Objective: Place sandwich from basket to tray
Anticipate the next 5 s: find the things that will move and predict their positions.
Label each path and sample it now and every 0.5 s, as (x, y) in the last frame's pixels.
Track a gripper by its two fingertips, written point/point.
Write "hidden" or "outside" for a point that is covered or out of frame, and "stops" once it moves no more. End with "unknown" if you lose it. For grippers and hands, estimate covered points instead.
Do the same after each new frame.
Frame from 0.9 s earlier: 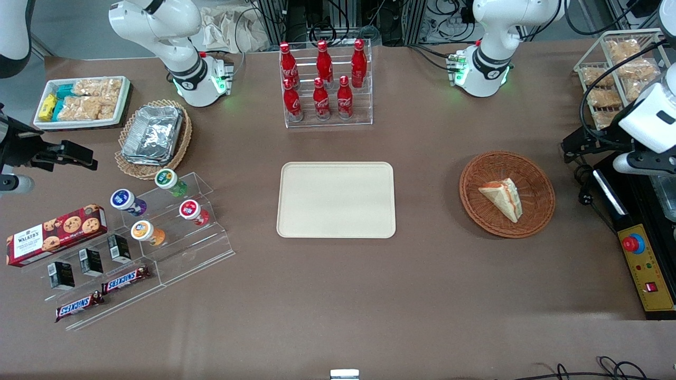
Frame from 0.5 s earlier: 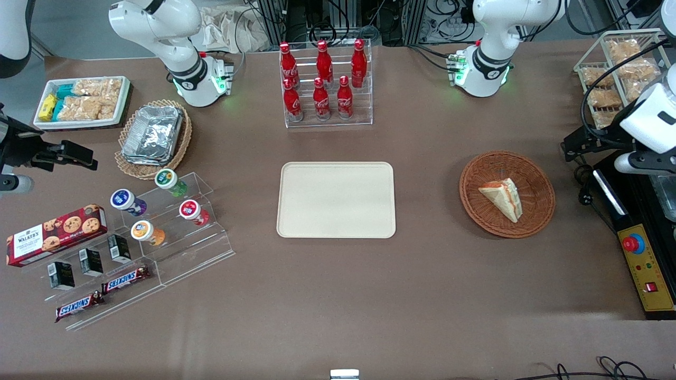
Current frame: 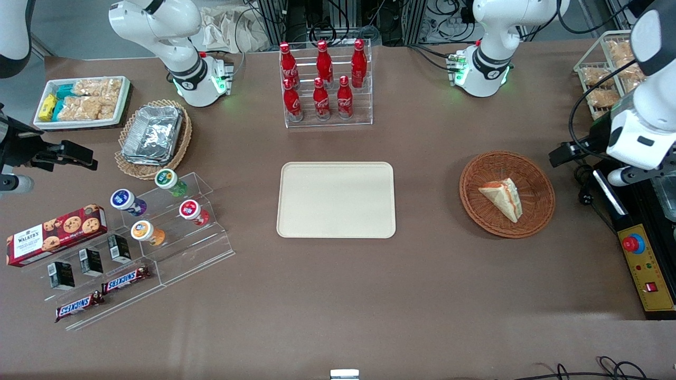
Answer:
triangular sandwich: (504, 197) (504, 197) (504, 197) (504, 197) (504, 197) (506, 195) (496, 187) (486, 180) (476, 172) (440, 187) (403, 201)
gripper: (554, 164)/(591, 153) (529, 176)/(554, 156) (512, 193)/(533, 172) (501, 196)/(521, 176) (502, 196)/(519, 176) (504, 194)/(511, 186) (518, 187)/(524, 183) (556, 162)/(564, 159) (475, 154)/(484, 152) (409, 172)/(417, 173) (381, 197)/(388, 197)

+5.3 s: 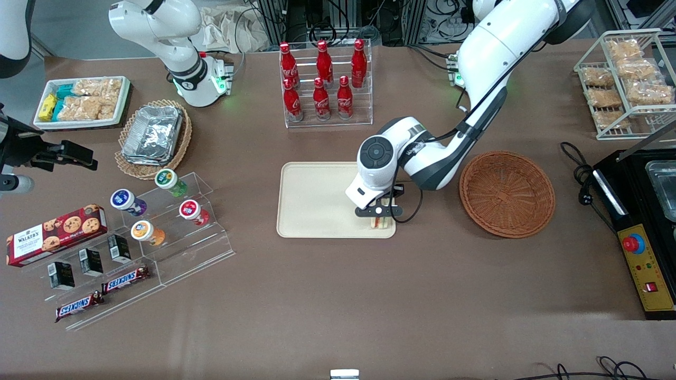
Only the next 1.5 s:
gripper: (377, 198)/(383, 198) (369, 202)/(384, 202) (365, 207)/(395, 204) (418, 200)/(454, 188)

